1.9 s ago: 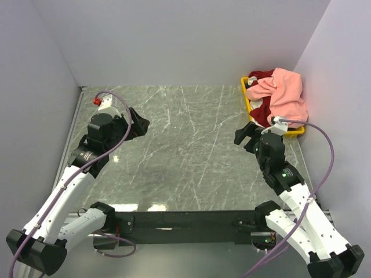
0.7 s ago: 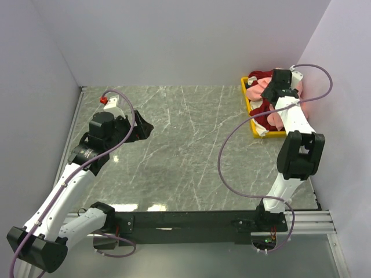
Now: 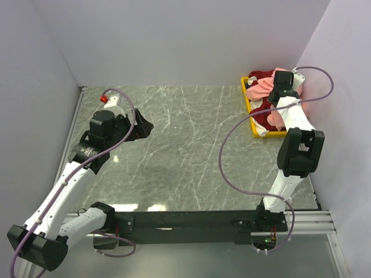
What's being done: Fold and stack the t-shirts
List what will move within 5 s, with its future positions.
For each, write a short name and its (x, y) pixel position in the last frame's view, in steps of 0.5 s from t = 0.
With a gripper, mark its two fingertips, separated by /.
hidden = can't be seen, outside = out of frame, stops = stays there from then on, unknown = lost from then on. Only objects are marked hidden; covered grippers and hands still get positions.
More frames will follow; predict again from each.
pink t-shirt: (282, 96) (268, 93) (232, 89) (212, 125) (206, 136) (206, 139) (207, 143) (207, 144) (204, 142) (196, 139) (177, 132)
robot's left gripper: (134, 128)/(152, 125) (137, 126)/(154, 122) (140, 120)/(155, 115) (140, 121)/(155, 115) (147, 136)/(159, 130) (166, 158)/(178, 155) (163, 160)/(175, 157) (171, 147)/(171, 147) (168, 135)/(168, 135) (162, 132)/(162, 132) (137, 111)/(137, 111)
robot's right gripper: (277, 101)/(277, 101) (276, 62)/(276, 62) (244, 25)/(244, 25) (231, 42)/(231, 42) (238, 87)/(238, 87) (245, 100)/(249, 102) (222, 120)/(232, 122) (210, 141)/(219, 141) (209, 150)/(218, 150) (212, 146)/(212, 146) (230, 119)/(230, 119)

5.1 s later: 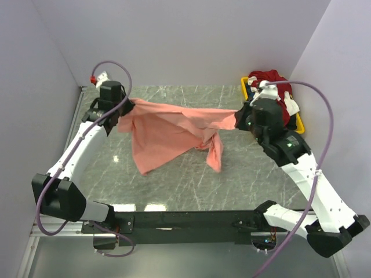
pink t-shirt: (172, 130) (172, 103) (177, 117) (182, 131) (183, 131) (183, 131) (186, 131) (190, 131) (187, 144) (174, 103) (172, 81)
robot's left gripper: (131, 103)/(131, 103) (126, 50)/(126, 50) (127, 103)/(130, 100) (123, 155)/(130, 146) (121, 150)/(126, 143) (128, 145)/(128, 145) (115, 134)/(115, 134) (91, 116)/(91, 116) (65, 83)/(65, 83) (92, 32)/(92, 32) (71, 49)/(71, 49)
robot's right gripper: (236, 113)/(236, 113) (241, 53)/(241, 53) (241, 118)/(241, 118) (238, 154)/(238, 154) (239, 152)/(239, 152) (239, 152)/(239, 152) (241, 142)/(241, 142) (264, 111)/(264, 111) (292, 85)/(292, 85) (249, 23)/(249, 23) (254, 50)/(254, 50)

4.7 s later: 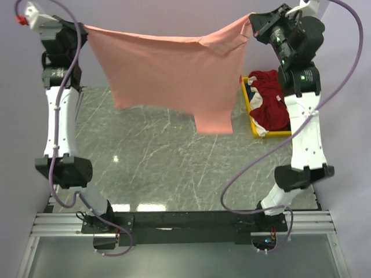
pink t-shirt: (174, 72) (170, 88) (175, 131) (172, 137) stops
robot's left gripper: (79, 23)/(79, 23) (93, 103)/(93, 103) (107, 153)/(107, 152) (103, 159)/(103, 158) (103, 174)/(104, 171) (106, 160)/(107, 155) (106, 166)/(108, 161) (106, 164)/(109, 157) (107, 167)/(108, 163) (107, 166)/(107, 166) (105, 172)/(105, 172)
robot's right gripper: (252, 14)/(252, 14) (240, 104)/(240, 104) (232, 157)/(240, 162) (230, 166)/(237, 171) (229, 177)/(236, 182) (226, 177)/(233, 181) (224, 176)/(230, 180) stops

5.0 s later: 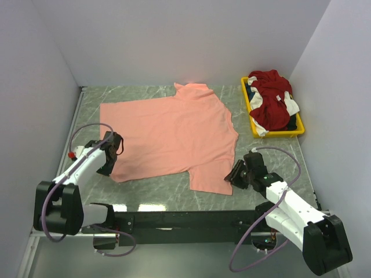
pink t-shirt: (172, 137) (172, 137) (172, 136) (169, 130) (168, 125) (168, 123) stops
robot's left gripper: (105, 172)/(105, 172) (108, 172)/(108, 172) (104, 168)/(104, 168) (104, 155)/(104, 155) (101, 149)/(101, 149) (101, 144)/(101, 144) (99, 140)/(99, 140) (100, 142)/(100, 142) (94, 145)/(97, 132) (105, 155)/(109, 143) (105, 157)/(110, 145)
robot's right gripper: (225, 179)/(229, 182) (230, 183)/(230, 183) (227, 159)/(227, 159) (220, 134)/(220, 134) (218, 118)/(218, 118) (221, 117)/(221, 117) (221, 114)/(221, 114) (220, 110)/(220, 110) (217, 111)/(222, 115) (203, 133)/(207, 135) (204, 134)/(209, 137)

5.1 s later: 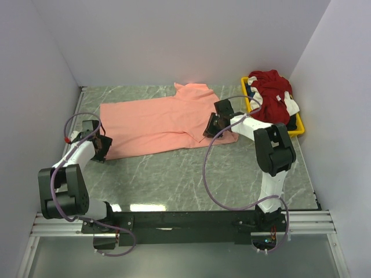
pink t-shirt: (168, 122) (168, 122) (168, 122) (168, 122) (168, 122) (168, 122) (168, 122) (167, 122) (168, 123) (171, 134) (173, 145)
robot's left gripper: (105, 157)/(110, 145) (105, 157)/(109, 144) (104, 157)/(109, 144) (105, 157)/(110, 144) (105, 158)/(110, 146) (101, 165)/(105, 153) (102, 163)/(104, 157) (104, 157)/(104, 156) (102, 158)/(102, 158) (93, 162)/(94, 161) (85, 174)/(91, 158)
robot's right gripper: (204, 134)/(208, 136) (205, 135)/(206, 135) (198, 117)/(198, 117) (188, 112)/(192, 114) (194, 122)/(200, 124) (215, 138)/(221, 141) (221, 141)/(229, 146) (226, 140)/(233, 145) (232, 139)/(232, 139) (236, 157)/(236, 157) (235, 160)/(244, 167)

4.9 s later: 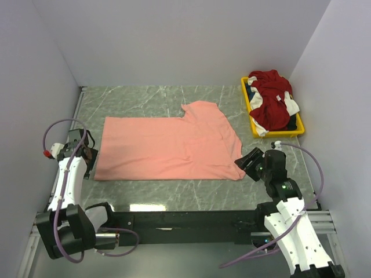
robot's left gripper: (87, 174)/(91, 159) (86, 136)/(92, 125) (104, 112)/(108, 108) (104, 117)/(108, 113) (107, 119)/(109, 117) (109, 118)/(109, 118) (109, 118)/(109, 118) (110, 118)/(110, 118) (110, 117)/(110, 117) (110, 116)/(110, 116) (108, 114)/(108, 114)
robot's right gripper: (235, 161)/(243, 168) (231, 129)/(241, 134) (223, 97)/(231, 100) (219, 95)/(227, 98) (217, 99)/(225, 102) (215, 99)/(223, 103) (213, 99)/(219, 103) (211, 102)/(215, 105) (214, 104)/(214, 104) (218, 98)/(218, 98) (222, 102)/(222, 102)

